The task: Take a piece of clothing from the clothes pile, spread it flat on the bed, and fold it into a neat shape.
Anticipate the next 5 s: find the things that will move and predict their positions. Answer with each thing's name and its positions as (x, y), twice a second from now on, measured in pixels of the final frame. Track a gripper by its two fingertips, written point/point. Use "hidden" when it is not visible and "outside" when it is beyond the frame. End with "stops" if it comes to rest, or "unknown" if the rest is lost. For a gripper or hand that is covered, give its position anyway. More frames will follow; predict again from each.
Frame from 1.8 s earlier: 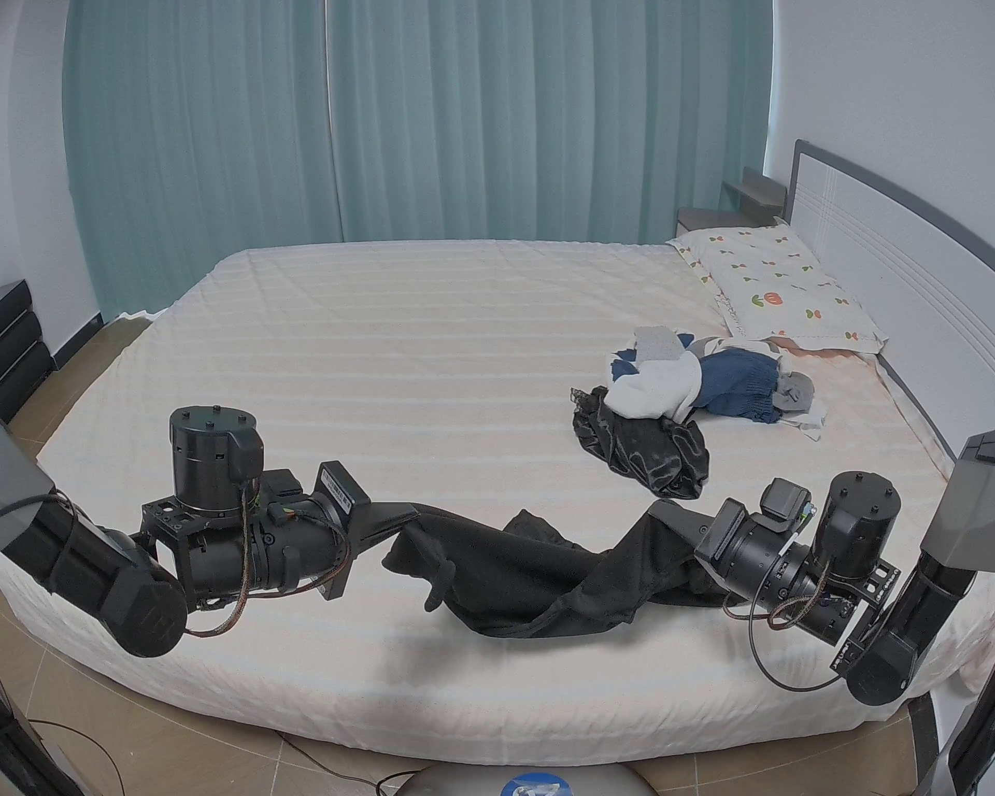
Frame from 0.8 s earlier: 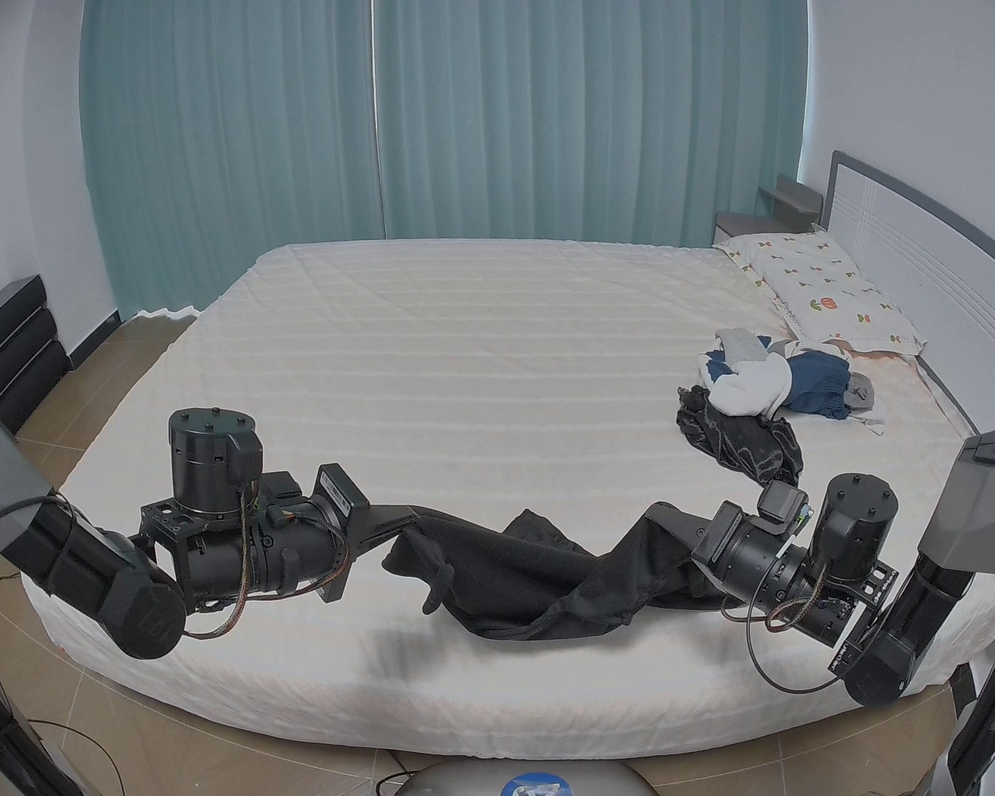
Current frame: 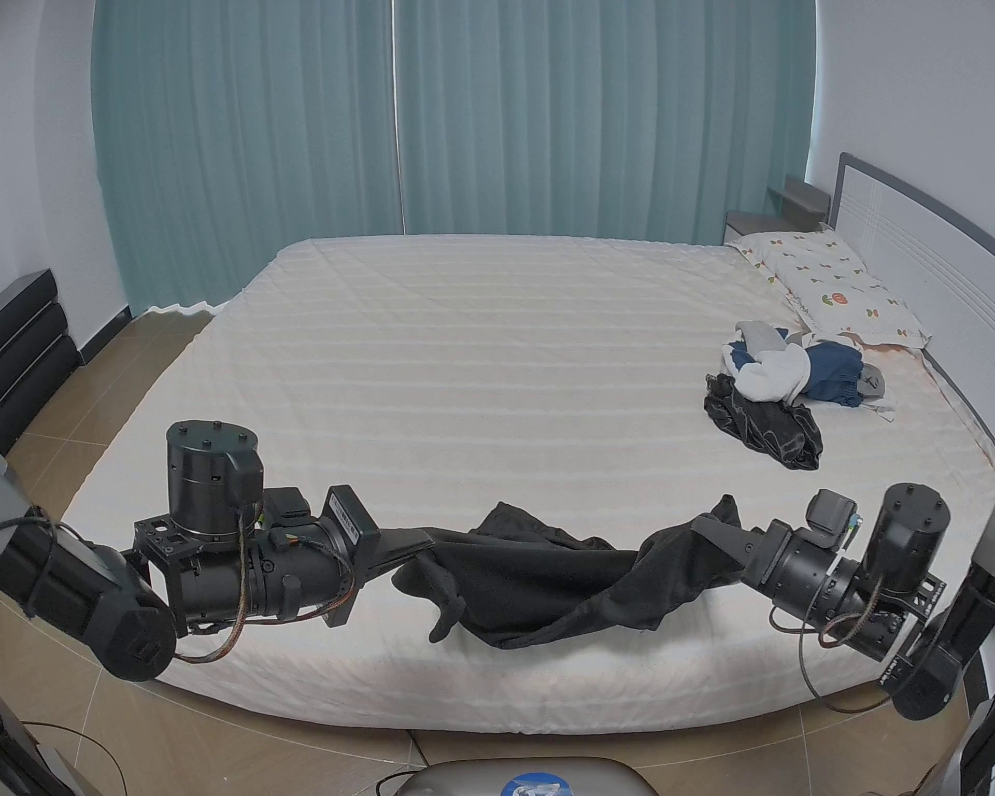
black T-shirt: (564, 578) (603, 536) (619, 435) (625, 413) (613, 454) (601, 492) (596, 521) (590, 550) (588, 561) stops
robot's left gripper: (426, 542)/(428, 538) (391, 465)/(393, 459) (349, 328)/(350, 322) (385, 306)/(386, 300) (411, 349)/(413, 344) (426, 383)/(428, 379) (422, 386)/(434, 347) (392, 427)/(413, 363) (375, 493)/(402, 428) (370, 579)/(406, 518) (365, 597)/(415, 549)
robot's right gripper: (701, 517)/(703, 518) (818, 364)/(818, 366) (898, 63)/(898, 67) (826, 98)/(827, 101) (780, 171)/(781, 175) (749, 251)/(750, 254) (711, 271)/(730, 295) (693, 345)/(730, 381) (709, 431)/(749, 465) (739, 523)/(773, 557) (743, 567)/(776, 601)

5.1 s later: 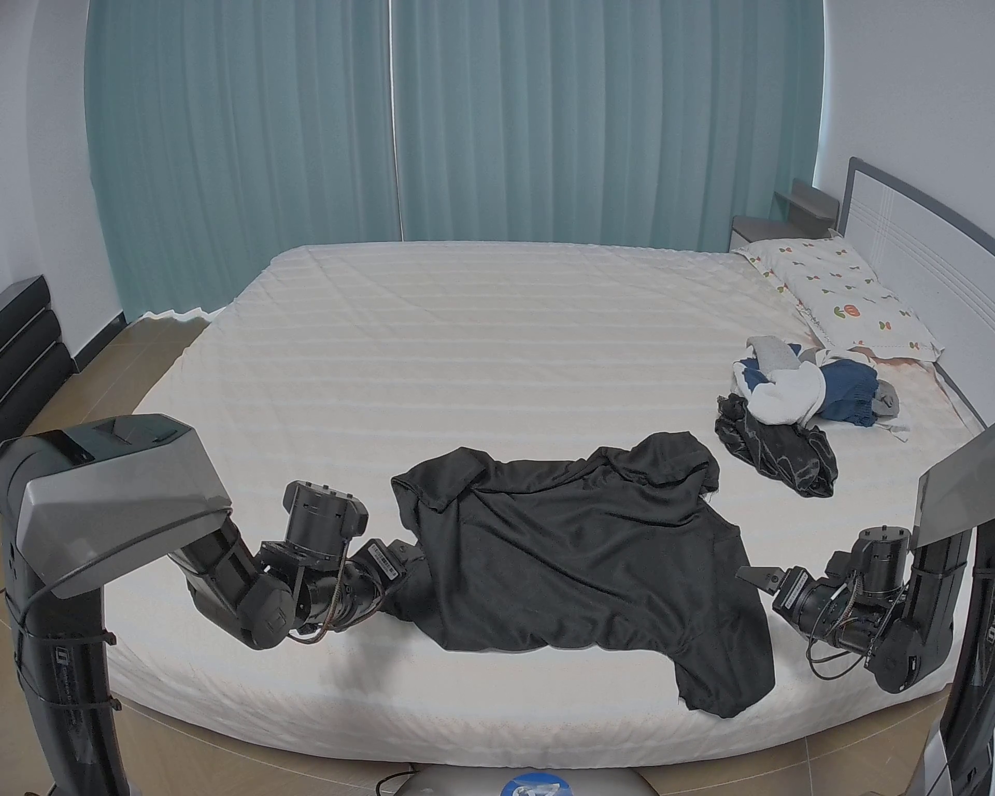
black T-shirt: (588, 561) (588, 561) (588, 561) (586, 561) (575, 566) (572, 571) (568, 577) (566, 587) (565, 599) (563, 600) (563, 616)
robot's left gripper: (368, 601)/(420, 554) (371, 607)/(429, 571) (392, 599)/(401, 595) (368, 623)/(372, 621) (335, 656)/(339, 655) (308, 682)/(313, 681) (308, 679)/(312, 678) (297, 693)/(302, 693) (288, 703)/(304, 702) (271, 677)/(345, 664) (301, 617)/(355, 569)
robot's right gripper: (742, 567)/(776, 601) (744, 569)/(778, 602) (747, 588)/(788, 610) (756, 612)/(799, 628) (752, 635)/(793, 647) (738, 651)/(779, 662) (751, 665)/(755, 666) (782, 683)/(784, 683) (785, 706)/(802, 702) (775, 644)/(821, 646) (759, 601)/(796, 623)

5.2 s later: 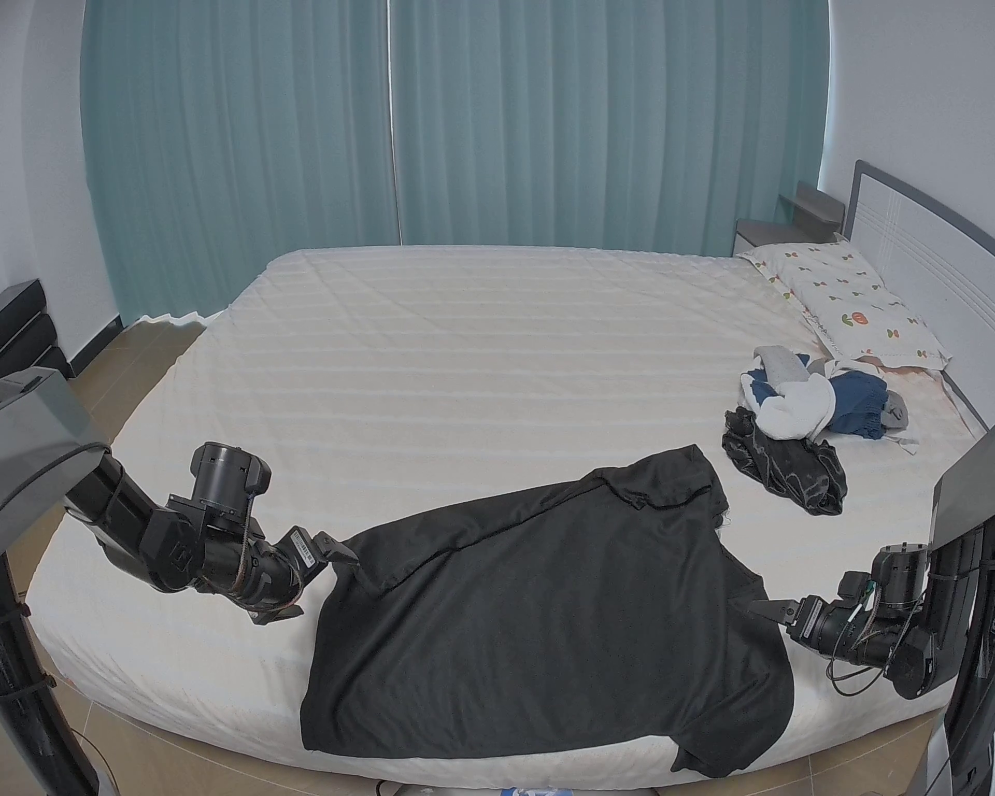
black T-shirt: (563, 627) (564, 631) (564, 631) (564, 631) (564, 631) (553, 623) (543, 610) stops
robot's left gripper: (304, 609)/(356, 560) (337, 586)/(389, 539) (350, 593)/(407, 555) (354, 590)/(414, 556) (374, 576)/(385, 571) (346, 516)/(348, 514) (327, 455)/(329, 453) (328, 459)/(334, 453) (299, 489)/(335, 443) (272, 513)/(305, 458) (279, 579)/(312, 521)
robot's right gripper: (755, 602)/(790, 625) (750, 609)/(786, 632) (748, 612)/(784, 634) (751, 608)/(787, 631) (751, 608)/(787, 631) (752, 609)/(788, 633) (753, 610)/(788, 634) (752, 612)/(788, 635) (754, 609)/(789, 633) (754, 585)/(786, 614) (751, 558)/(783, 587)

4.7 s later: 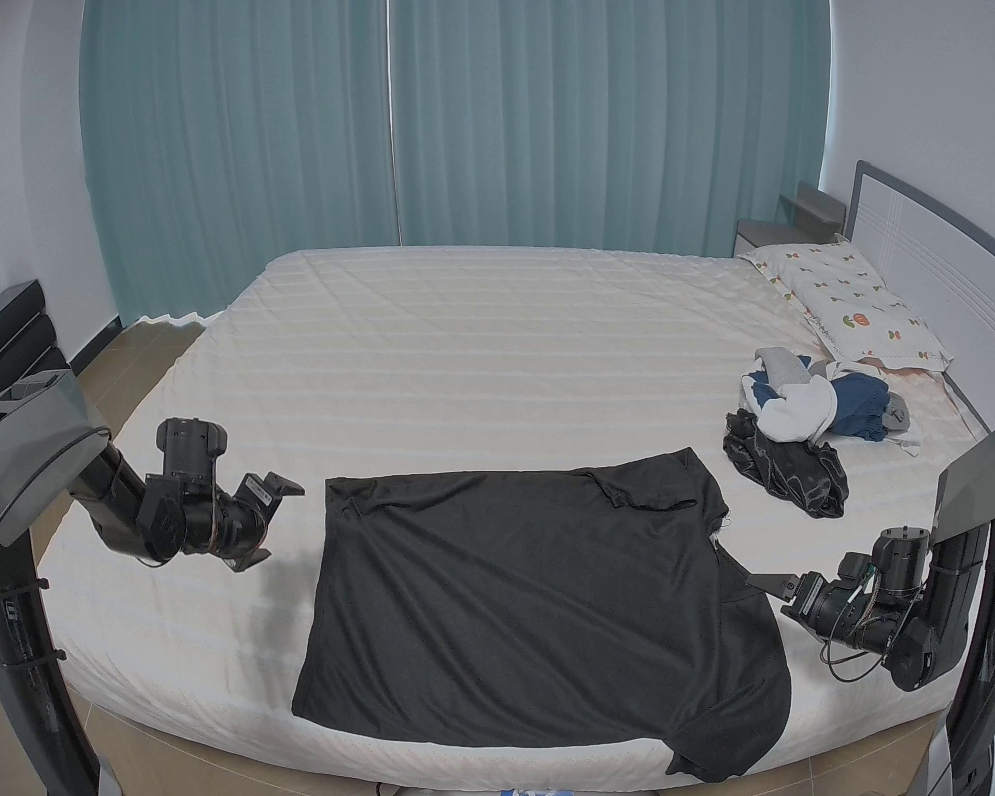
black T-shirt: (544, 609) (544, 609) (544, 609) (546, 609) (549, 608) (550, 608) (550, 608) (550, 597) stops
robot's left gripper: (271, 550)/(304, 492) (285, 591)/(318, 535) (289, 600)/(324, 544) (289, 603)/(324, 548) (289, 605)/(324, 550) (288, 606)/(323, 551) (286, 639)/(332, 596) (288, 647)/(335, 605) (292, 661)/(352, 635) (305, 670)/(339, 658) (295, 688)/(299, 688)
robot's right gripper: (753, 575)/(785, 604) (749, 559)/(781, 587) (744, 564)/(769, 583) (779, 585)/(781, 587) (799, 599)/(801, 600) (800, 606)/(811, 612) (795, 574)/(830, 598) (796, 569)/(831, 594) (793, 572)/(829, 596) (794, 571)/(829, 596) (792, 583)/(827, 606)

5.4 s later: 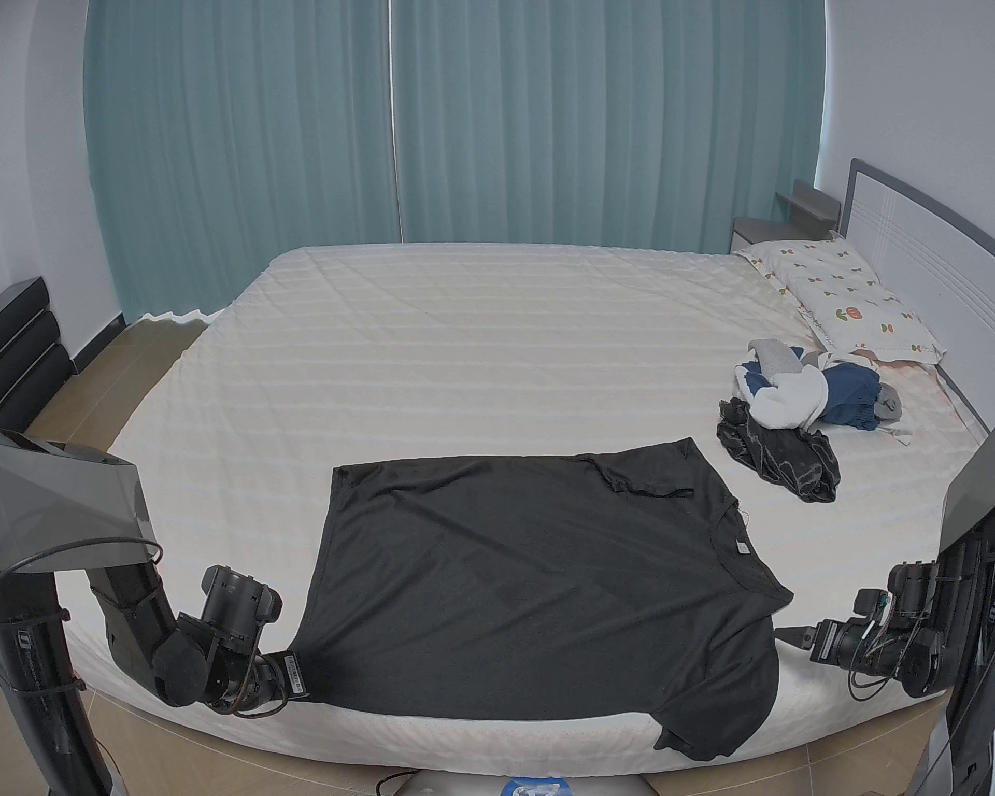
black T-shirt: (546, 591) (546, 591) (547, 591) (548, 591) (548, 595) (547, 605) stops
robot's left gripper: (283, 681)/(287, 680) (282, 680)/(286, 679) (284, 679)/(288, 679) (281, 691)/(285, 691) (268, 692)/(304, 686) (253, 657)/(317, 635) (261, 637)/(317, 604) (274, 641)/(326, 602) (284, 628)/(331, 585) (285, 634)/(332, 590) (282, 643)/(329, 599)
robot's right gripper: (779, 627)/(820, 637) (756, 643)/(795, 652) (768, 653)/(771, 653) (793, 655)/(796, 655) (777, 660)/(809, 659) (781, 597)/(817, 618) (722, 533)/(753, 568) (658, 497)/(694, 538) (644, 473)/(679, 514) (638, 447)/(670, 488) (631, 364)/(657, 402)

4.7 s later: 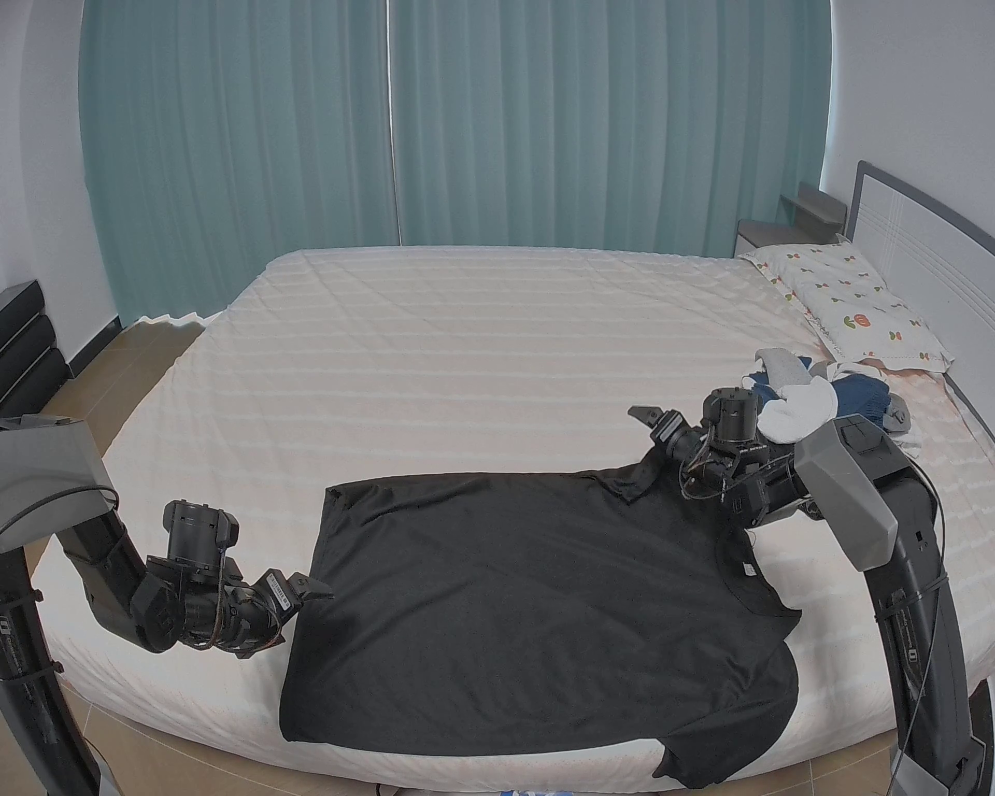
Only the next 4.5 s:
robot's left gripper: (285, 636)/(331, 592) (282, 641)/(328, 598) (282, 643)/(328, 599) (282, 643)/(328, 600) (281, 644)/(327, 601) (281, 646)/(327, 602) (282, 638)/(326, 591) (282, 563)/(321, 510) (299, 472)/(338, 425) (323, 497)/(363, 457)
robot's right gripper: (636, 404)/(665, 445) (630, 374)/(656, 410) (618, 411)/(648, 449) (597, 433)/(633, 469) (595, 430)/(631, 465) (584, 383)/(614, 415) (608, 389)/(642, 423) (650, 456)/(688, 490) (716, 495)/(752, 529) (739, 516)/(773, 550)

